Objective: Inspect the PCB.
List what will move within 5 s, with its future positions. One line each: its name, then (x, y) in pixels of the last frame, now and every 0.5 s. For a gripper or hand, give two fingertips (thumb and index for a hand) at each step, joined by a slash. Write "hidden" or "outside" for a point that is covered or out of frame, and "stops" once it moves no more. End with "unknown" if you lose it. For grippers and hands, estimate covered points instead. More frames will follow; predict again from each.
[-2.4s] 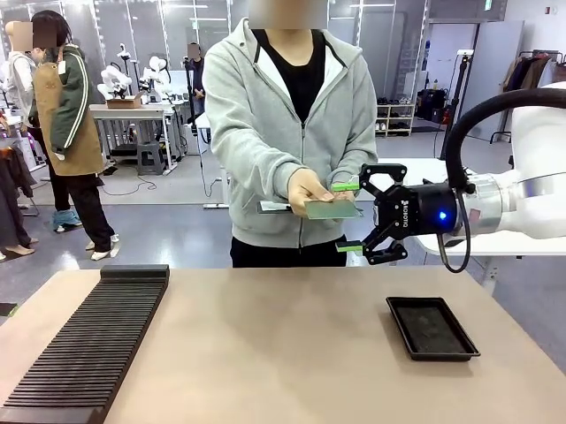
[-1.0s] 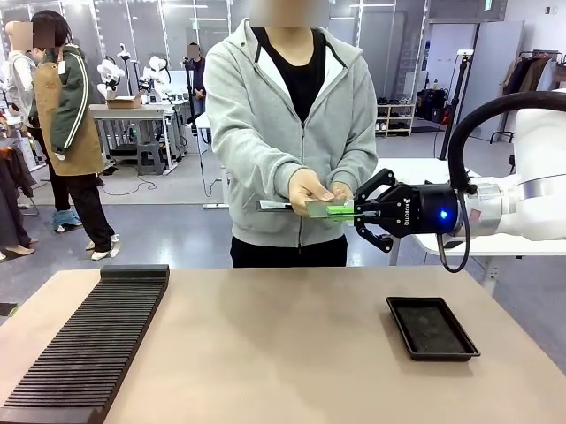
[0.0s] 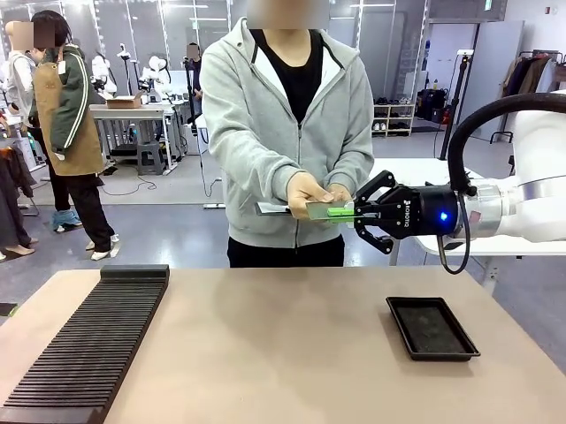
green circuit board: (333, 210) (333, 210) (333, 210) (333, 210) (333, 210) (335, 210) (356, 214) (391, 231) (427, 252) (440, 262) (441, 262)
black clipboard: (299, 208) (297, 210) (294, 211) (296, 210) (301, 214) (304, 214) (306, 212) (297, 205) (284, 197) (264, 191) (258, 196)
red pen: hidden hidden hidden hidden hidden hidden hidden hidden hidden (255, 185) (242, 162)
hand on the left: (333, 199)/(320, 217) (332, 199)/(321, 218) (332, 199)/(322, 219) (328, 184)/(320, 240) (305, 169)/(304, 231) (308, 168)/(308, 226) (301, 175)/(304, 205) (293, 180)/(292, 197) (286, 184)/(279, 192) (268, 183)/(257, 187) (246, 159)/(244, 165)
hand on the right: (337, 196)/(323, 215) (335, 197)/(321, 216) (333, 197)/(319, 218) (335, 198)/(321, 217) (338, 199)/(325, 218) (348, 198)/(333, 217) (352, 196)/(338, 215) (341, 192)/(329, 209) (325, 187)/(317, 203) (305, 181)/(296, 196) (297, 186)/(291, 200)
robot's right gripper: (328, 215)/(328, 214) (328, 215)/(328, 213) (328, 215)/(328, 213) (328, 215)/(328, 213) (328, 215)/(328, 213) (330, 216)/(330, 215) (355, 225)/(355, 223) (415, 238)/(415, 237) (442, 267)/(441, 267) (440, 279)/(439, 278) (442, 278)/(441, 278)

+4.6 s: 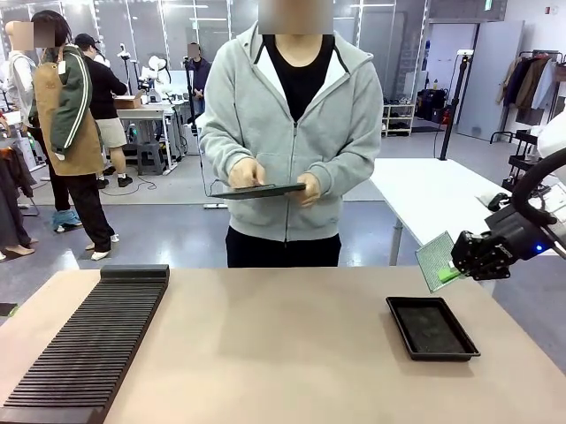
green circuit board: (440, 262) (441, 261) (437, 283) (431, 297) (426, 308) (424, 317) (426, 323) (426, 325) stops
black clipboard: (259, 191) (257, 197) (256, 196) (257, 195) (261, 197) (272, 197) (270, 193) (267, 192) (270, 187) (274, 187) (277, 189)
red pen: (255, 185) (239, 156) (251, 167) (245, 159) (257, 160) (258, 161) (258, 157) (270, 156) (251, 149) stops
hand on the left: (263, 182)/(252, 186) (242, 154)/(241, 160) (252, 164)/(253, 170) (246, 157)/(246, 164) (257, 158)/(258, 165) (258, 158)/(258, 166) (257, 153)/(257, 161) (270, 153)/(270, 161) (254, 144)/(253, 153) stops
hand on the right: (300, 179)/(291, 194) (296, 187)/(291, 201) (294, 185)/(289, 201) (298, 186)/(292, 201) (302, 187)/(296, 202) (309, 188)/(303, 202) (308, 185)/(303, 200) (306, 185)/(300, 199) (307, 181)/(298, 193) (310, 181)/(302, 193) (313, 182)/(306, 195)
robot's right gripper: (441, 279)/(440, 278) (442, 279)/(441, 278) (435, 300)/(434, 299) (428, 313)/(427, 313) (425, 322)/(424, 321) (428, 333)/(416, 326) (441, 335)/(408, 318) (447, 328)/(409, 312) (445, 320)/(405, 307) stops

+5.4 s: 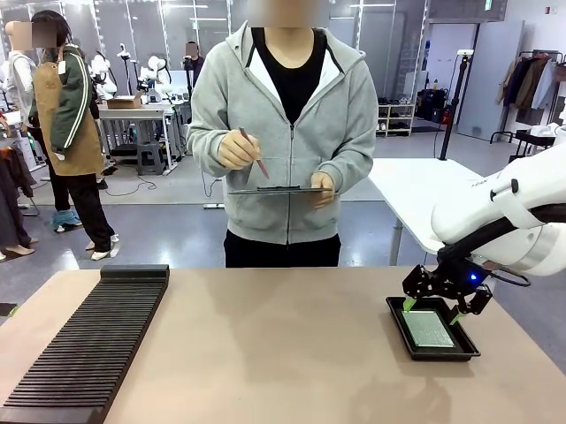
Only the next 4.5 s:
black clipboard: (280, 190) (276, 188) (272, 186) (268, 184) (271, 183) (276, 184) (278, 187) (271, 184) stops
red pen: (255, 153) (257, 160) (259, 167) (261, 174) (264, 175) (268, 176) hidden hidden hidden hidden
hand on the left: (256, 145)/(257, 156) (262, 152)/(259, 162) (267, 159)/(260, 168) (272, 166)/(261, 174) (272, 170)/(262, 176) (279, 172)/(268, 177) (276, 174)/(264, 183) (247, 166)/(247, 185) (230, 169)/(241, 188) (232, 179)/(247, 191)
hand on the right: (316, 183)/(310, 196) (313, 180)/(305, 193) (311, 178)/(301, 191) (309, 175)/(296, 188) (310, 173)/(295, 187) (313, 172)/(300, 188) (313, 181)/(302, 193) (306, 180)/(292, 193) (308, 181)/(293, 194) (318, 184)/(303, 195)

